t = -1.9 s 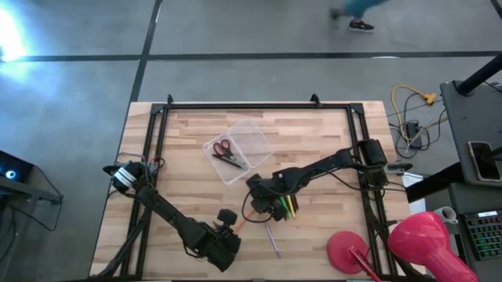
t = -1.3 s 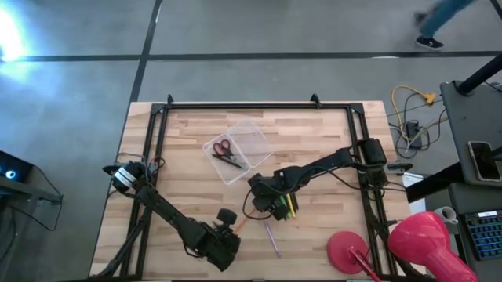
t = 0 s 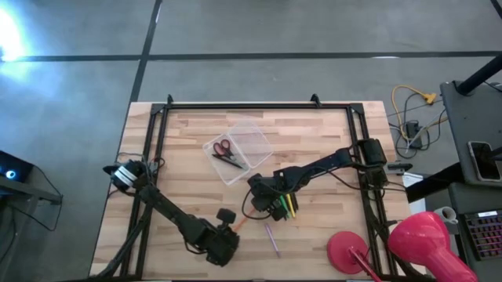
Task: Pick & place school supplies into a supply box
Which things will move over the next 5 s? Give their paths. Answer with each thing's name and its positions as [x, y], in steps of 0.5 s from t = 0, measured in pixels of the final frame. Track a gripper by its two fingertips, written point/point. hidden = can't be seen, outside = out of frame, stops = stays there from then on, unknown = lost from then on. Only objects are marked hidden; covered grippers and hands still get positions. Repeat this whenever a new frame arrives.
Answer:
orange pen: [246, 220] [243, 218] [238, 213] hidden [253, 222] [256, 222] [259, 221] [253, 221] [248, 220] stops
robot's left gripper: [233, 237]/[233, 237] [231, 233]/[231, 233] [233, 233]/[233, 233] [236, 210]/[236, 210] [251, 202]/[251, 202] [254, 211]/[254, 211] [250, 230]/[250, 230] [253, 237]/[253, 237] [233, 231]/[233, 231] stops
robot's right gripper: [260, 209]/[255, 201] [260, 208]/[255, 201] [259, 207]/[254, 199] [258, 204]/[254, 196] [266, 199]/[262, 191] [268, 202]/[263, 196] [266, 205]/[262, 200] stops

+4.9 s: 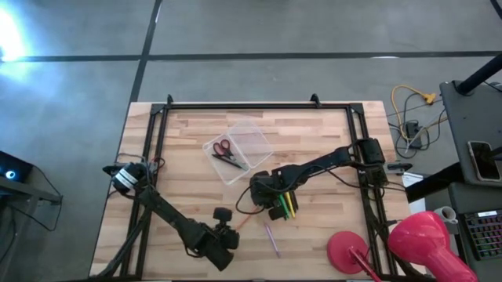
black pen: [227, 161] [227, 161] [227, 161] [227, 161] [227, 161] [227, 161] [224, 160] [220, 162] [218, 164] stops
orange pen: [246, 219] [246, 219] [247, 219] [247, 219] [254, 208] [246, 178] [238, 159] [234, 157] [226, 156] hidden hidden
robot's left gripper: [234, 233]/[234, 233] [236, 233]/[236, 233] [237, 231]/[237, 231] [237, 232]/[237, 232] [237, 229]/[237, 229] [233, 225]/[233, 225] [219, 217]/[219, 217] [220, 208]/[220, 208] [208, 195]/[208, 195] [200, 188]/[200, 188] [200, 189]/[200, 189]
robot's right gripper: [262, 204]/[260, 200] [262, 204]/[260, 200] [262, 205]/[260, 200] [261, 203]/[260, 201] [267, 201]/[267, 201] [258, 190]/[258, 190] [248, 166]/[248, 165] [241, 168]/[241, 168] [232, 156]/[233, 156] [230, 170]/[230, 170] [226, 175]/[226, 175]

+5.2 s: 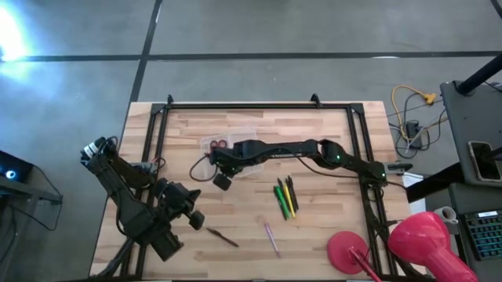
dark brown pen: [223, 237] [223, 237] [223, 237] [223, 237] [223, 237] [223, 237] [223, 237] [223, 236] [223, 234] [223, 230] [219, 211]
robot's left gripper: [200, 190]/[200, 190] [200, 190]/[200, 190] [205, 196]/[205, 196] [215, 224]/[215, 224] [216, 222]/[216, 222] [222, 229]/[222, 229] [232, 236]/[232, 236] [231, 243]/[231, 246] [227, 234]/[225, 243] [220, 231]/[219, 232] [223, 221]/[223, 221]
robot's right gripper: [226, 171]/[226, 171] [226, 185]/[228, 178] [248, 179]/[250, 169] [275, 185]/[275, 174] [298, 182]/[306, 175] [310, 191]/[317, 184] [311, 194]/[318, 187] [313, 198]/[319, 190] [313, 198]/[320, 190] [313, 196]/[320, 189] [312, 194]/[319, 186]

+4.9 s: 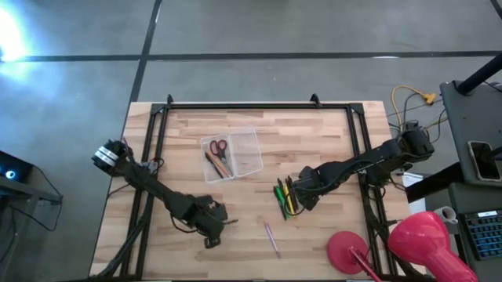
dark brown pen: [221, 224] [210, 157] [214, 159] [220, 162] stops
slim black pen: [284, 195] [284, 195] [284, 195] [284, 195] [280, 195] [275, 195] [261, 175] [232, 159] [209, 165] stops
yellow pen: [289, 200] [289, 200] [289, 200] [289, 200] [283, 201] [278, 202] [281, 200] stops
black pen: [293, 193] [293, 193] [293, 193] [293, 193] hidden [289, 195] [281, 193] stops
robot's left gripper: [219, 226]/[219, 227] [213, 161]/[213, 161] [215, 159]/[218, 158] [225, 159]/[228, 160] [222, 160]/[225, 160] [222, 168]/[225, 169] [220, 180]/[222, 182] [213, 181]/[215, 183] [209, 183]/[210, 185] [211, 192]/[213, 194] [242, 213]/[241, 219]
robot's right gripper: [312, 194]/[319, 187] [309, 189]/[317, 182] [309, 189]/[317, 183] [306, 199]/[313, 193] [293, 201]/[301, 196] [292, 189]/[295, 187] [266, 181]/[266, 180] [231, 158]/[232, 158] [225, 162]/[230, 160] [249, 145]/[255, 140] [296, 150]/[301, 144]

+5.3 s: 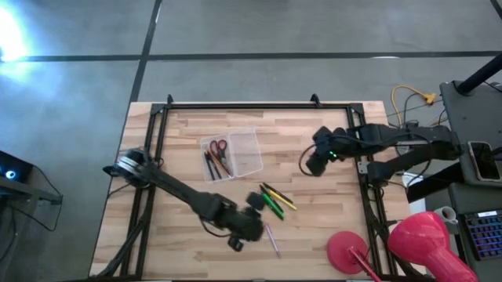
purple pen: [272, 240] [272, 240] [275, 238] [278, 237] [282, 235] [266, 230] [233, 206] [228, 197] stops
robot's left gripper: [262, 223]/[260, 228] [278, 237]/[275, 241] [266, 237]/[263, 240] [283, 222]/[281, 225] [284, 230]/[279, 236] [262, 230]/[262, 230] [235, 198]/[235, 199] [208, 157]/[208, 157] [225, 202]/[225, 204] [227, 194]/[229, 201] [221, 197]/[222, 200]
robot's right gripper: [310, 157]/[315, 151] [316, 163]/[321, 158] [316, 164]/[321, 158] [316, 163]/[321, 158] [316, 163]/[322, 158] [316, 162]/[322, 157] [315, 159]/[321, 154] [311, 158]/[317, 153] [303, 167]/[306, 160] [291, 171]/[294, 164] [288, 169]/[291, 162]

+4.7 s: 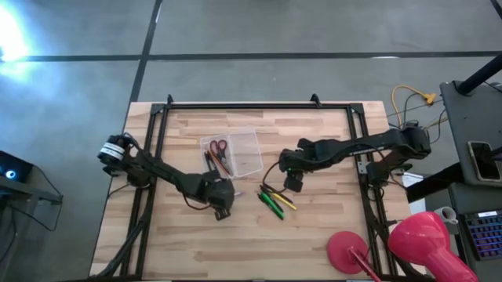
robot's left gripper: [226, 193]/[228, 200] [219, 205]/[219, 205] [218, 192]/[218, 192] [236, 197]/[236, 197] [237, 191]/[238, 198] [234, 185]/[235, 193] [232, 178]/[233, 186] [227, 177]/[229, 184] [226, 183]/[228, 191] [226, 197]/[228, 204] [224, 206]/[224, 206]

